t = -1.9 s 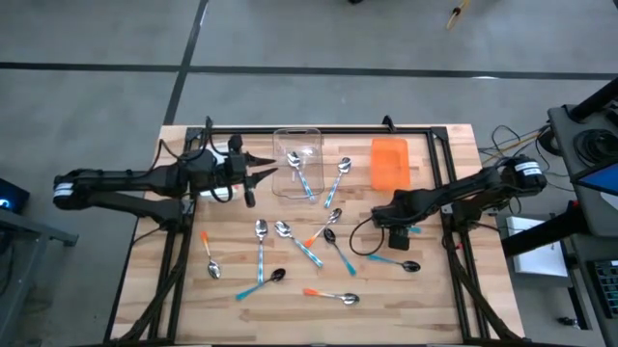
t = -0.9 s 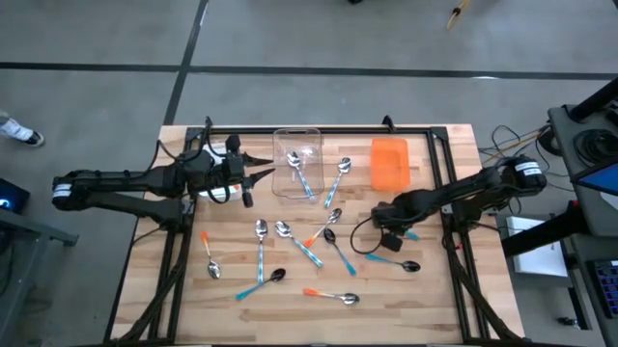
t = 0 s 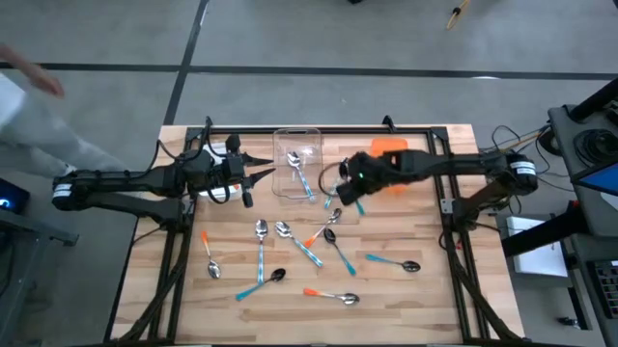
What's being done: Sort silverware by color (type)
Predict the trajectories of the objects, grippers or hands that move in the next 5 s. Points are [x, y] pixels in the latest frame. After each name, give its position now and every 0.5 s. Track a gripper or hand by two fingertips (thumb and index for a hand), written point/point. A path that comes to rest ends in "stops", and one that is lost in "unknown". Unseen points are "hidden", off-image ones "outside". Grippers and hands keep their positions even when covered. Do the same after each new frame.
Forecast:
dark spoon with teal handle: [351, 191] [373, 167] [386, 158] [388, 156] [389, 156] [390, 160] [389, 163] stops
human hand: [52, 92]/[64, 96] [31, 256]/[21, 275] outside outside outside outside outside outside outside outside outside
robot's right gripper: [349, 187]/[350, 187] [372, 168]/[373, 168] [386, 159]/[386, 159] [387, 157]/[387, 157] [387, 156]/[387, 156] [386, 160]/[386, 160] [386, 163]/[386, 163] [387, 168]/[387, 168] [386, 167]/[386, 167] [384, 167]/[390, 164] [374, 161]/[380, 157]

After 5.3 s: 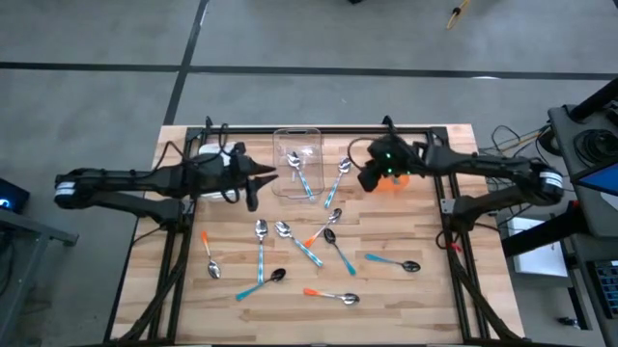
robot's left gripper: [277, 170]/[278, 175] [278, 187]/[279, 190] [271, 209]/[273, 211] [250, 227]/[253, 229] [249, 246]/[253, 247] [260, 274]/[264, 275] [249, 264]/[253, 266] [256, 248]/[261, 250] [254, 245]/[263, 248] stops
robot's right gripper: [359, 170]/[363, 165] [351, 184]/[354, 178] [348, 198]/[350, 191] [348, 198]/[350, 191] [339, 192]/[340, 184] [334, 184]/[336, 175] [335, 177]/[337, 169] stops

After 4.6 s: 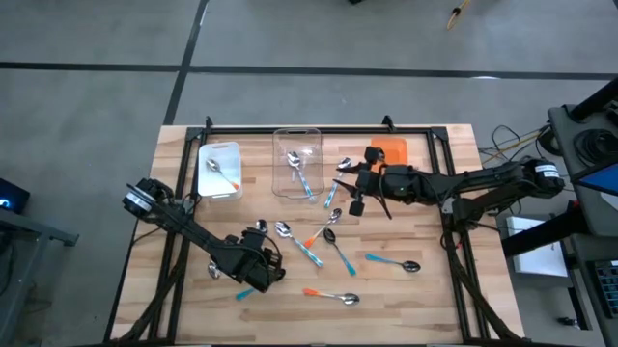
spoon with blue patterned handle: [261, 251] [261, 251] [261, 251] [262, 252] [259, 253] [264, 233] [275, 202] [282, 168] [290, 141] [296, 143] [297, 146]
robot's left gripper: [259, 247]/[268, 250] [259, 246]/[268, 250] [259, 247]/[266, 249] [261, 250]/[261, 250] [256, 253]/[257, 253] [262, 231]/[263, 231] [274, 194]/[274, 194] [272, 147]/[272, 146] [291, 138]/[292, 138] [294, 143]/[294, 143] [294, 146]/[296, 146]
robot's right gripper: [333, 179]/[335, 171] [332, 177]/[335, 169] [332, 177]/[335, 169] [332, 177]/[335, 169] [333, 178]/[335, 170] [337, 177]/[339, 169] [345, 173]/[347, 165] [350, 175]/[351, 167] [352, 177]/[354, 169] stops

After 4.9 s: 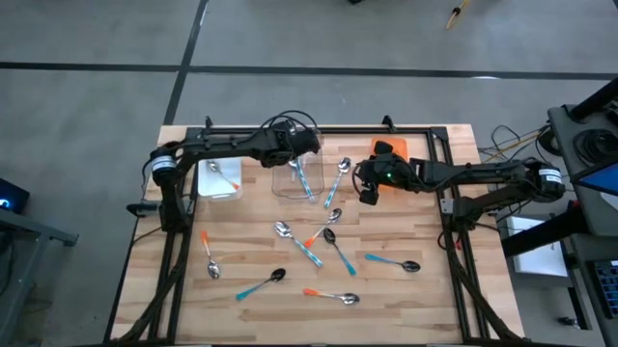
spoon with blue patterned handle: [297, 146] [297, 148] [297, 150] [297, 152] [297, 152] [296, 154] [295, 154] [295, 156] [295, 156] [295, 163] [295, 170]
robot's left gripper: [294, 145]/[295, 145] [298, 154]/[299, 154] [295, 157]/[296, 157] [294, 154]/[295, 154] [294, 154]/[295, 154] [295, 158]/[296, 158] [296, 160]/[297, 160] [295, 164]/[296, 164] [295, 166]/[297, 165] [295, 166]/[298, 165] [301, 152]/[305, 153]

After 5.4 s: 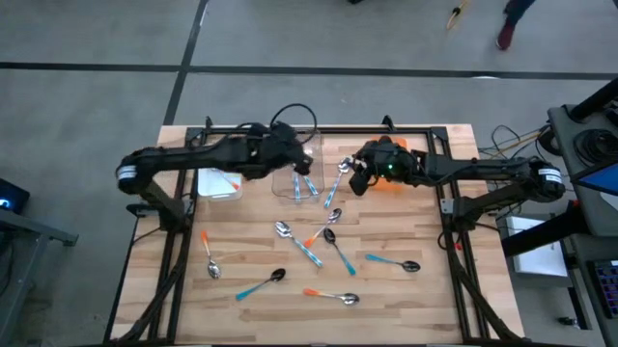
robot's left gripper: [290, 138]/[293, 140] [272, 155]/[274, 158] [250, 150]/[252, 152] [242, 149]/[244, 151] stops
robot's right gripper: [346, 163]/[351, 158] [315, 159]/[320, 153] [292, 155]/[297, 149] [288, 161]/[294, 157] [291, 170]/[296, 166] [293, 172]/[298, 168] [293, 174]/[298, 170] [291, 180]/[296, 176] [287, 181]/[291, 179] [302, 186]/[304, 183] [297, 181]/[300, 179]

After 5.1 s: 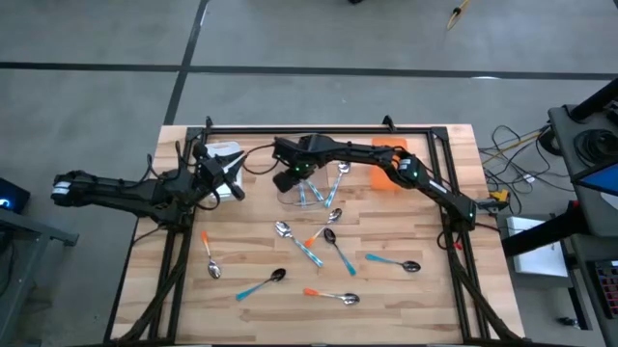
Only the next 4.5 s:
robot's right gripper: [292, 179]/[295, 177] [295, 185]/[298, 183] [296, 186]/[299, 184] [294, 183]/[299, 180] [292, 182]/[300, 176] [300, 181]/[308, 176] [302, 182]/[308, 178] stops

